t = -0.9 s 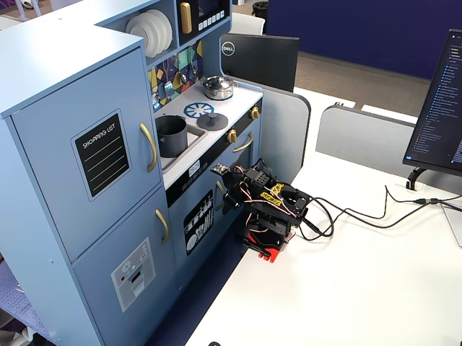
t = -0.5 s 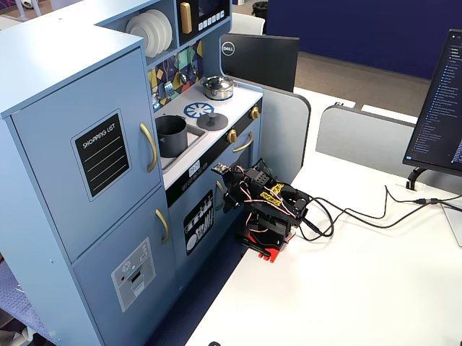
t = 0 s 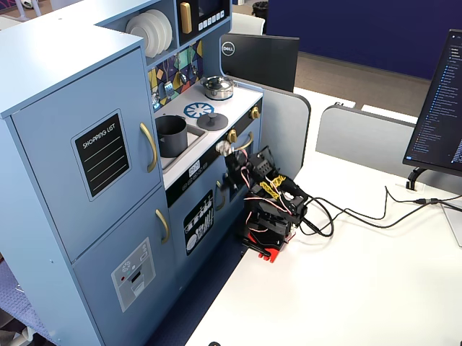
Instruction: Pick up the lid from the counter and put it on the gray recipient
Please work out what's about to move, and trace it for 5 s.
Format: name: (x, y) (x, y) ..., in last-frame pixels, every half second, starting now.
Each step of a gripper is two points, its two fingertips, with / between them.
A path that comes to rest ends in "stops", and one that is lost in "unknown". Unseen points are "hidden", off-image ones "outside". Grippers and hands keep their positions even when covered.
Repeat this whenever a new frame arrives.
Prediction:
gray pot lid: (212, 121) (212, 121) (212, 121) (212, 121) (211, 121) (205, 108) (181, 100) (170, 112) (170, 120) stops
black robot gripper: (221, 190)/(223, 188) (213, 130)/(221, 126) (208, 121)/(219, 116) (204, 119)/(216, 115) (205, 118)/(213, 115) (200, 106)/(206, 103) (177, 99)/(181, 95) (164, 111)/(168, 106) (163, 120)/(167, 115) stops

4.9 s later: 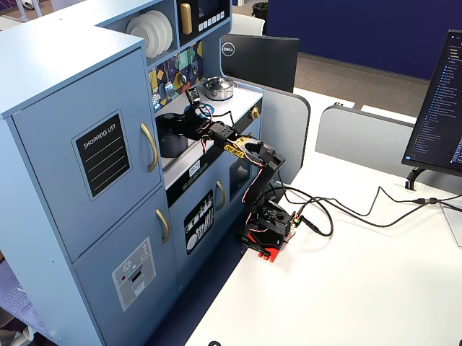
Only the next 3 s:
black robot gripper: (162, 123)/(167, 118) (162, 124)/(169, 117) (162, 126)/(172, 118) (189, 148)/(196, 140) (209, 190)/(211, 187) (220, 212)/(221, 210) (222, 214)/(224, 213)

